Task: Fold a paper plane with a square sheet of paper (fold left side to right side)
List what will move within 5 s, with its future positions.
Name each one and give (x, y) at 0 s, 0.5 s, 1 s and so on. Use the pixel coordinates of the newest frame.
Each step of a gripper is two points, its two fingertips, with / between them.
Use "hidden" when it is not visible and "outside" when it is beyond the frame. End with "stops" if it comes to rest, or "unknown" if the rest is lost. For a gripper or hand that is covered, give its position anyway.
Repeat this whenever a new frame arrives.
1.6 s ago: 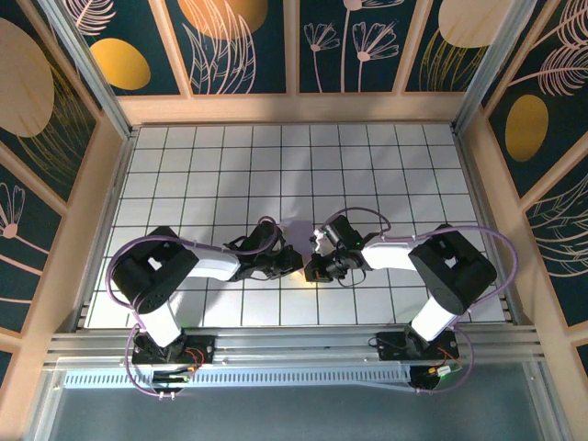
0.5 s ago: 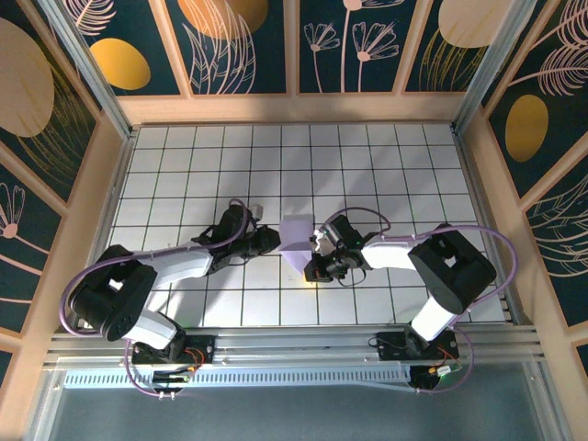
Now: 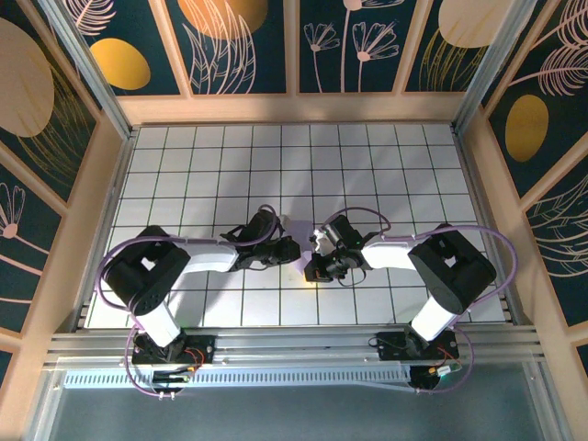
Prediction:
robot's left gripper: (297, 254)/(299, 254) (295, 257)/(296, 257) (296, 256)/(296, 256) (296, 256)/(296, 256) (296, 256)/(296, 256) (297, 255)/(301, 253) (274, 230)/(284, 224) (270, 237)/(282, 230) (276, 241)/(287, 233) (283, 237)/(288, 232) (285, 229)/(285, 229)
robot's right gripper: (306, 280)/(306, 280) (306, 279)/(306, 279) (304, 275)/(304, 275) (301, 272)/(301, 273) (311, 285)/(312, 285) (319, 259)/(325, 260) (309, 250)/(319, 250) (309, 248)/(309, 247) (311, 244)/(311, 244) (312, 245)/(312, 245) (318, 236)/(328, 236)

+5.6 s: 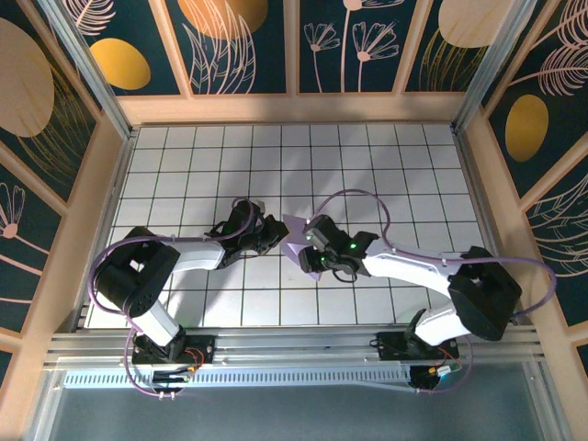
robot's left gripper: (288, 232)/(288, 231) (288, 232)/(288, 232) (288, 232)/(288, 232) (288, 232)/(288, 232) (283, 234)/(288, 230) (255, 222)/(264, 213) (257, 238)/(266, 231) (270, 252)/(278, 247) (281, 252)/(289, 247) (286, 249)/(294, 244) (287, 248)/(295, 243)
robot's right gripper: (305, 260)/(318, 257) (301, 266)/(313, 262) (302, 266)/(311, 262) (305, 265)/(311, 262) (308, 264)/(308, 264) (306, 267)/(306, 267) stops

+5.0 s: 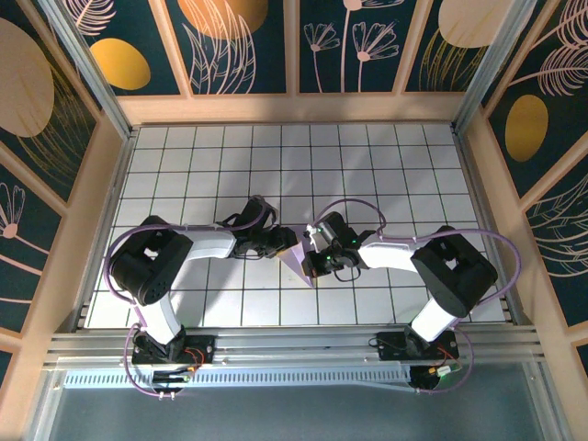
robot's right gripper: (304, 270)/(305, 270) (302, 270)/(306, 269) (305, 252)/(314, 252) (302, 254)/(308, 254) (303, 254)/(305, 254) (305, 254)/(305, 254) stops

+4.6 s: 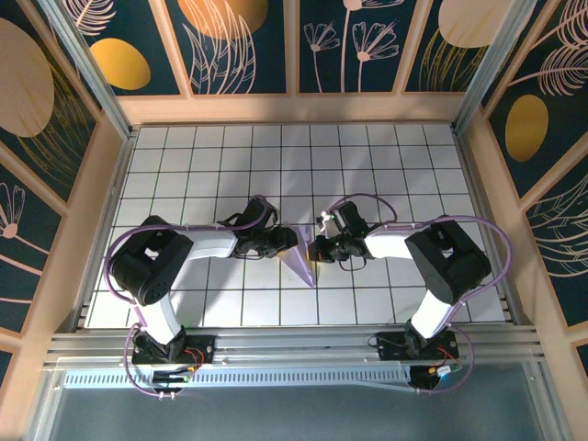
robot's left gripper: (287, 248)/(295, 243) (287, 247)/(296, 243) (281, 235)/(289, 232) (296, 243)/(297, 242) (293, 246)/(294, 245) stops
robot's right gripper: (308, 257)/(308, 257) (307, 256)/(307, 256) (307, 256)/(307, 256) (307, 256)/(307, 256) (307, 256)/(307, 256) (306, 256)/(307, 256) (306, 256)/(307, 256) (307, 249)/(313, 250) (304, 266)/(304, 266) (302, 272)/(302, 272) (305, 280)/(305, 280)

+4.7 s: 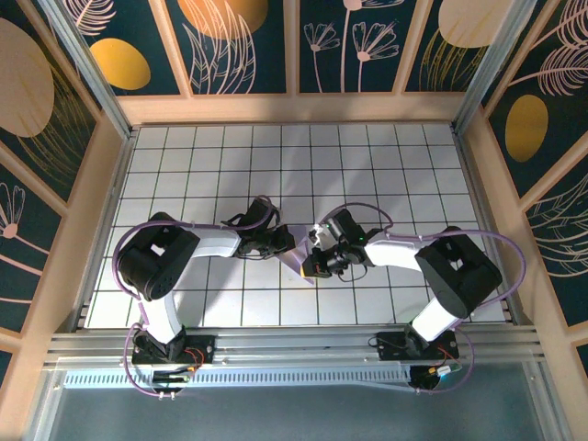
robot's right gripper: (302, 275)/(302, 275) (305, 281)/(305, 281) (305, 281)/(306, 281) (306, 282)/(306, 282) (306, 282)/(306, 282) (309, 288)/(310, 288) (307, 273)/(307, 273) (300, 263)/(301, 264) (303, 266)/(304, 266) stops

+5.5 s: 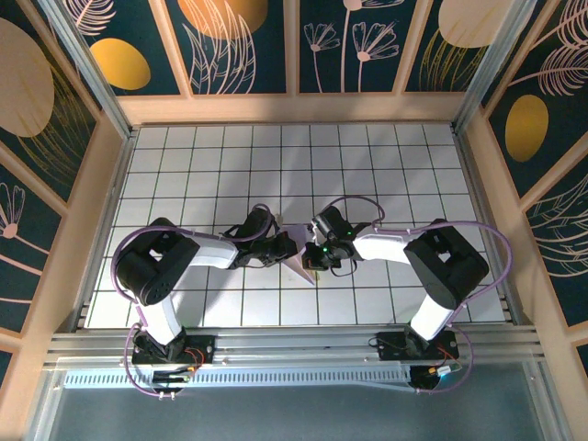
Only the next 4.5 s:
robot's left gripper: (296, 252)/(297, 252) (296, 249)/(296, 248) (290, 242)/(290, 241) (282, 234)/(283, 233) (275, 224)/(276, 224) (259, 217)/(260, 217) (288, 233)/(289, 233) (290, 239)/(291, 239) stops
robot's right gripper: (305, 267)/(306, 267) (306, 268)/(306, 268) (306, 268)/(306, 268) (306, 268)/(306, 268) (305, 267)/(305, 267) (305, 266)/(305, 266) (305, 266)/(305, 266) (304, 265)/(304, 265) (306, 261)/(307, 261) (295, 252)/(295, 252)

